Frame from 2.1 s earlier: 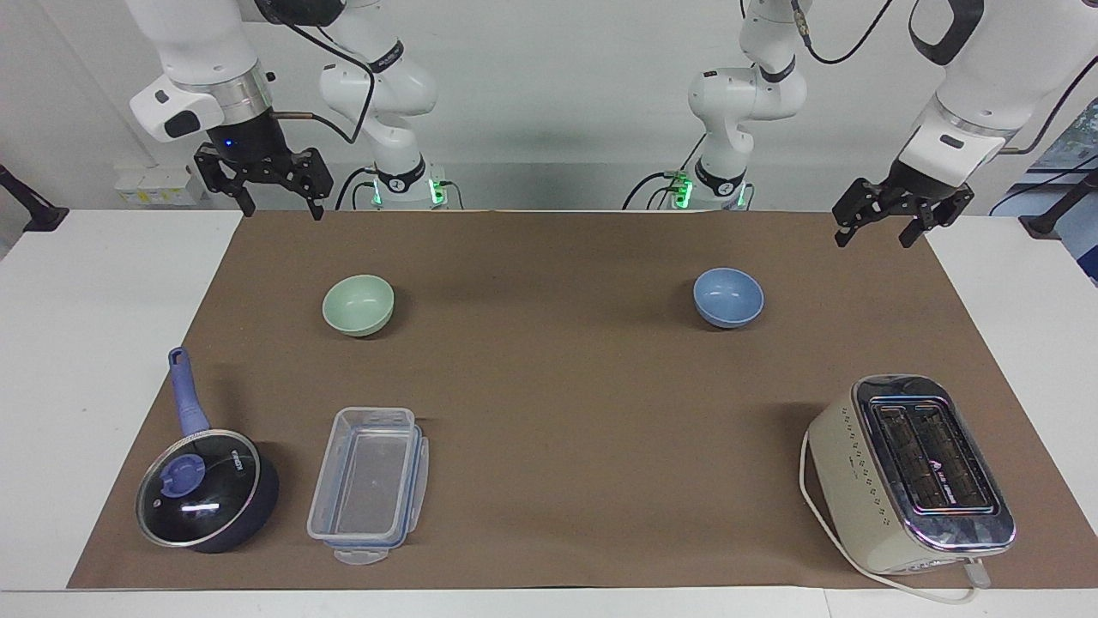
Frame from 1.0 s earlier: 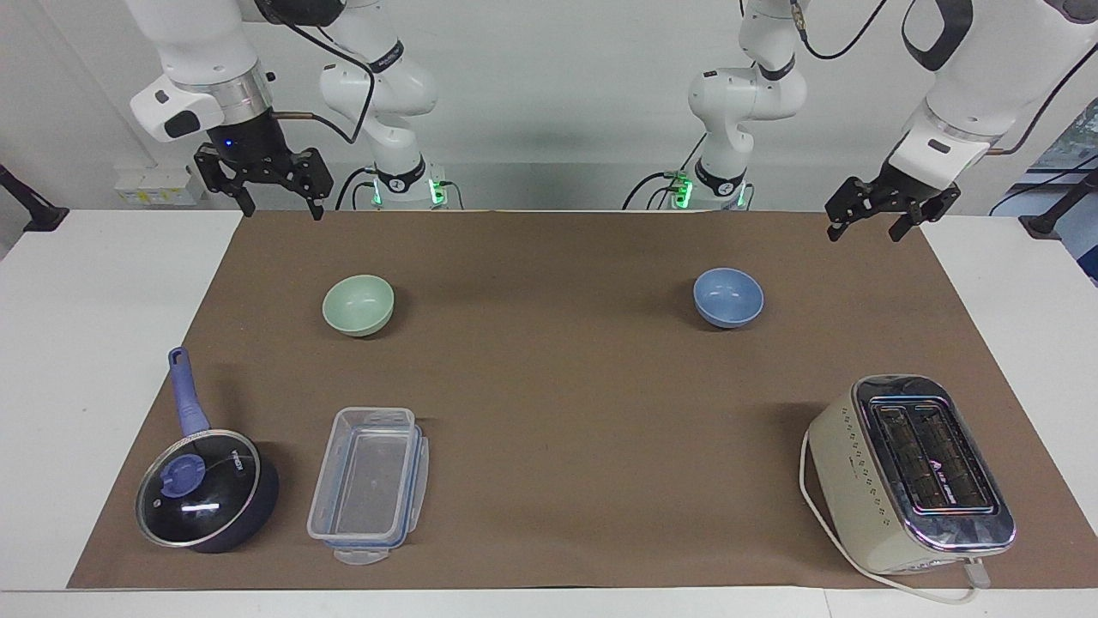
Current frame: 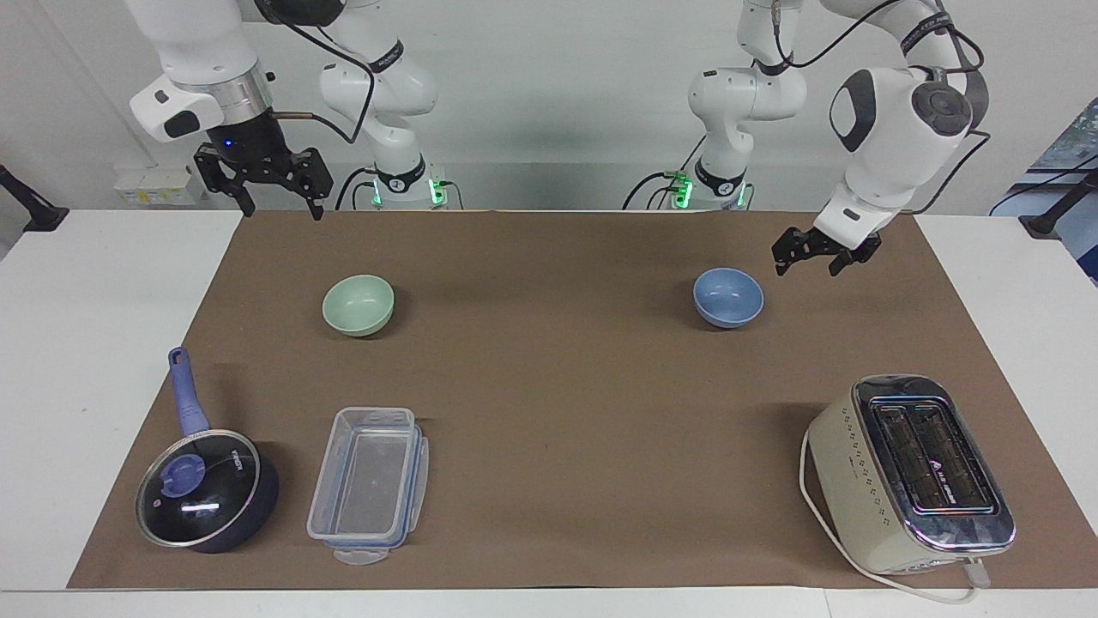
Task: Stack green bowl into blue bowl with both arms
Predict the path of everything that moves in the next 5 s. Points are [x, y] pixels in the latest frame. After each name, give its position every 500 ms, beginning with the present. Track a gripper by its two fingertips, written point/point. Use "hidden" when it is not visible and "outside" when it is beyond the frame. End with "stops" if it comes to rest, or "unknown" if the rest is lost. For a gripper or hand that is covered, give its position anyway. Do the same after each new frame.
blue bowl: [727, 299] [727, 299] [727, 299] [726, 301] [725, 303] [730, 292] [729, 280] [654, 269] [588, 279] [573, 293] [568, 295]
robot's left gripper: [784, 270]/[833, 270] [755, 288]/[800, 289] [741, 299]/[783, 300] [747, 306]/[758, 306] [753, 305]/[755, 305] [765, 294]/[767, 294] [742, 281]/[745, 281] [658, 266]/[661, 267] [610, 295]/[613, 295] [592, 299]/[602, 301] [589, 292]/[631, 300]

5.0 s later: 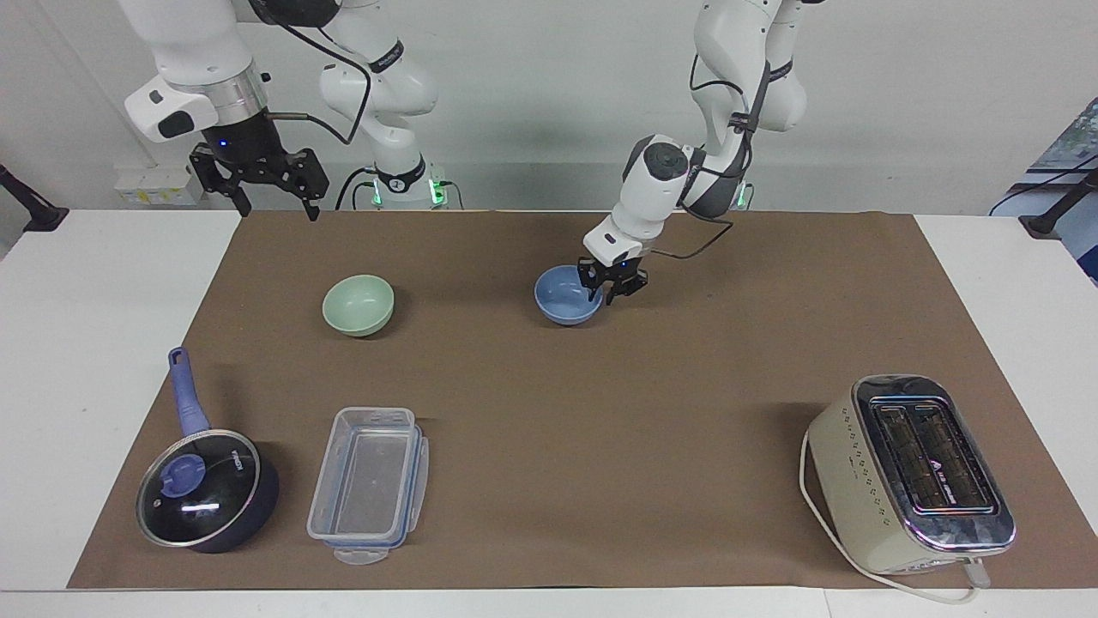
green bowl: [359, 306] [359, 306] [359, 306] [359, 306] [360, 306] [365, 307] [397, 291] [478, 267] [544, 266] [561, 274] [561, 280]
robot's left gripper: [586, 293]/[627, 300] [638, 284]/[684, 289] [745, 278]/[797, 279] [815, 277]/[868, 278] [830, 256]/[886, 256] [832, 257]/[890, 256] [838, 257]/[896, 255] stops
robot's right gripper: [249, 214]/[312, 217] [248, 242]/[308, 246] [282, 291]/[332, 292] [299, 312]/[345, 312] [317, 316]/[340, 316] [334, 309]/[336, 309] [361, 290]/[364, 289] [446, 272]/[448, 272] [516, 274]/[518, 274] [526, 282]/[528, 282] [531, 291]/[533, 291]

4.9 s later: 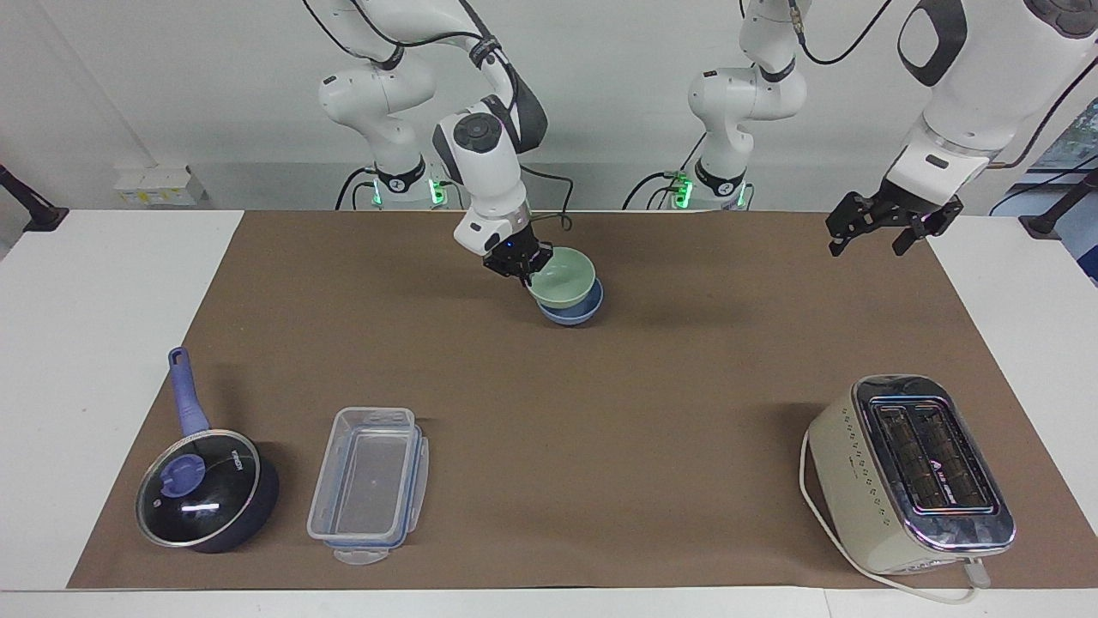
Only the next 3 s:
robot's right gripper: [527, 290]/[529, 289] [536, 294]/[538, 294] [530, 294]/[549, 291] [512, 279]/[552, 273] [401, 264]/[454, 264] [316, 228]/[376, 231] [286, 210]/[349, 214]

